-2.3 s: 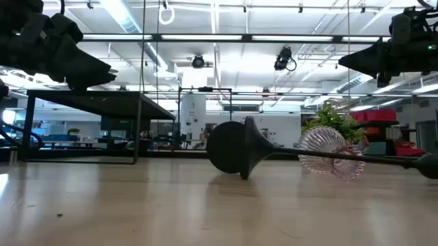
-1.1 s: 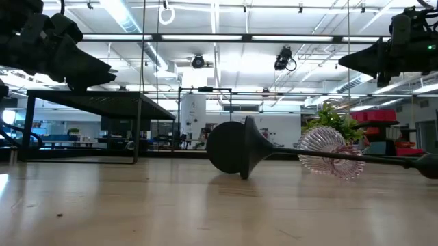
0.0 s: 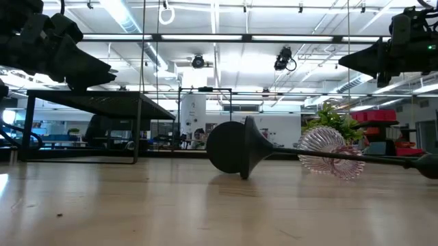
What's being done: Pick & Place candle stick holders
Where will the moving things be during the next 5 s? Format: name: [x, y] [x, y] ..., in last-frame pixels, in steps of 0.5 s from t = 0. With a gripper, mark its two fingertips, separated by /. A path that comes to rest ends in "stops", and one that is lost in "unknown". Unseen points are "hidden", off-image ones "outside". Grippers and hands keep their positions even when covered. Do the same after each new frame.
robot's left gripper: [115, 80]/[110, 71] [116, 74]/[111, 65] [117, 73]/[111, 64] stops
robot's right gripper: [339, 61]/[339, 62] [339, 61]/[339, 62] [340, 50]/[340, 51] outside [307, 24]/[307, 24] [263, 52]/[264, 52] [262, 72]/[263, 72] [265, 92]/[266, 93] [249, 112]/[260, 116] [234, 132]/[248, 132] [234, 128]/[248, 131]

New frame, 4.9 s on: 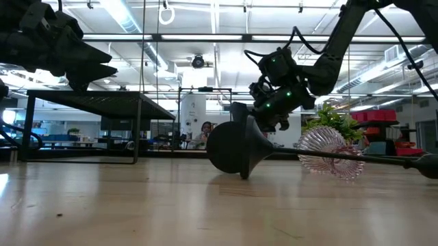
robot's right gripper: [234, 130]/[248, 132] [234, 126]/[248, 129] [226, 135]/[241, 136] [225, 131]/[239, 133] [220, 131]/[233, 133] [222, 132]/[228, 133] [221, 134]/[226, 134] [213, 132]/[227, 134] [207, 128]/[222, 132] [197, 122]/[211, 127] [198, 125]/[213, 129]

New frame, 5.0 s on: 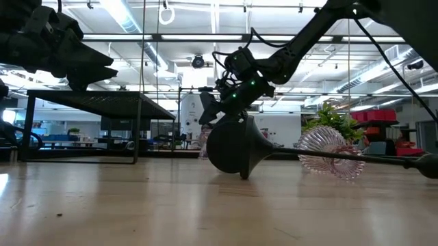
robot's right gripper: [198, 125]/[213, 129] [197, 128]/[213, 132] [202, 131]/[214, 133] [208, 134]/[215, 135] [214, 139]/[219, 140] [222, 144]/[226, 144] [207, 131]/[219, 134] [200, 132]/[217, 135] [200, 129]/[216, 133] [195, 131]/[211, 133] [200, 134]/[207, 135]

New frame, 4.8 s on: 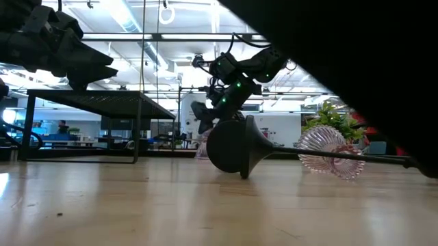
small pink ribbed glass candle holder: [207, 145] [205, 146] [209, 134] [194, 96] [180, 73] [165, 51] [155, 39] [151, 42] [145, 46] [146, 48] [148, 49]
robot's left gripper: [117, 73]/[113, 63] [117, 73]/[113, 63] [117, 73]/[113, 63] [117, 73]/[113, 62] [120, 66]/[116, 55] [121, 46]/[120, 35] [125, 40]/[124, 29] [146, 46]/[145, 32] [159, 47]/[160, 32] [162, 48]/[163, 38] [162, 48]/[163, 40]
robot's right gripper: [198, 134]/[210, 135] [200, 134]/[208, 135] [204, 118]/[210, 119] [193, 79]/[199, 82] [184, 47]/[190, 52] [168, 30]/[173, 37] [157, 14]/[162, 22] [149, 19]/[155, 27] [146, 20]/[151, 28] [146, 22]/[152, 30] [147, 22]/[153, 31]

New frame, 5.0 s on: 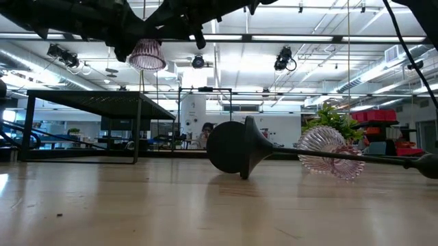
small pink ribbed glass candle holder: [148, 49] [142, 66] [128, 59] [115, 68] hidden hidden hidden hidden hidden hidden hidden
robot's left gripper: [162, 48]/[163, 40] [157, 63]/[159, 58] [140, 50]/[143, 47] [120, 60]/[126, 59] [119, 69]/[124, 67] [121, 79]/[128, 79] [120, 93]/[128, 94] [123, 98]/[131, 98] [120, 101]/[130, 102] [118, 96]/[129, 97] [117, 94]/[131, 94]
robot's right gripper: [147, 22]/[153, 31] [151, 19]/[159, 30] [158, 25]/[166, 36] [152, 20]/[160, 32] [149, 16]/[157, 28] [148, 17]/[156, 28] [151, 25]/[158, 35] [154, 30]/[161, 39] stops

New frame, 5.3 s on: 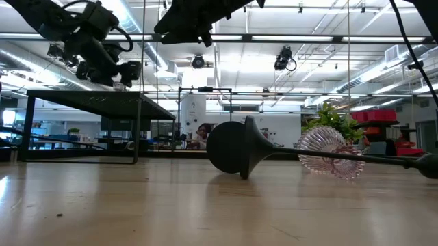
robot's left gripper: [117, 85]/[132, 85] [117, 69]/[131, 68] [133, 53]/[142, 46] [130, 40]/[124, 21] [120, 28]/[104, 4] [115, 23]/outside [110, 15]/outside [110, 13]/outside [112, 14]/outside [113, 15]/outside [113, 15]/outside
robot's right gripper: [155, 31]/[162, 41] [155, 31]/[162, 41] [159, 38]/[166, 47] [187, 67]/[191, 73] [251, 88]/[254, 91] [303, 84]/[306, 83] [410, 95]/[414, 91] outside outside outside outside

